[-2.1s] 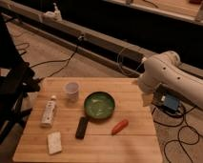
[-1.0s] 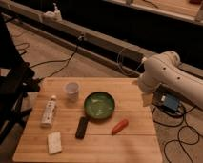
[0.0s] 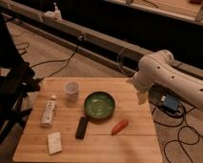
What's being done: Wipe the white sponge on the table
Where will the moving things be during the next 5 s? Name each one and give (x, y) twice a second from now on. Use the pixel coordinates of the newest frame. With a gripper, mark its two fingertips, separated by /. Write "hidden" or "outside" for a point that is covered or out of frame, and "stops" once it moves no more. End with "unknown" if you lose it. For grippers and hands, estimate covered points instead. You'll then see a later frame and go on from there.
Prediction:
robot's right gripper: (139, 103)/(128, 83) (136, 103)/(122, 83) (119, 106)/(102, 90) (100, 111)/(79, 99) (96, 113)/(74, 101) (88, 117)/(65, 111) (70, 126)/(45, 125) (56, 137)/(29, 137) (59, 137)/(33, 138) (61, 142)/(36, 142) (62, 145)/(37, 145)

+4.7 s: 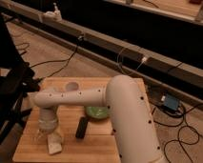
white sponge: (55, 143) (55, 143) (54, 142) (54, 141) (60, 140) (62, 135) (54, 134) (46, 143) (57, 148) (65, 140) (60, 132)
robot's right gripper: (61, 144)/(36, 143) (60, 146)/(41, 146) (54, 144)/(49, 143) (55, 142)/(53, 142) (60, 142)/(58, 142) (63, 135)/(62, 135) (55, 133)/(54, 133) (45, 145)/(43, 146) (56, 151)/(55, 151) (67, 142)/(66, 141) (61, 132)/(60, 132)

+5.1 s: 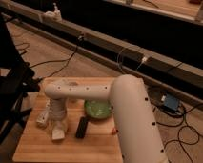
white sponge: (59, 131) (43, 136) (51, 142) (60, 147) (59, 145) (52, 138) (46, 138) (52, 144) (63, 139) (57, 133) (46, 145)
robot's right gripper: (59, 132)/(57, 131) (44, 137)/(42, 137) (36, 152)/(34, 152) (55, 154)/(53, 154) (68, 141)/(67, 140) (57, 132)/(56, 132) (45, 140)/(43, 140) (51, 146)/(50, 146) (65, 139)/(63, 139) (58, 132)/(56, 132) (46, 146)/(45, 146)

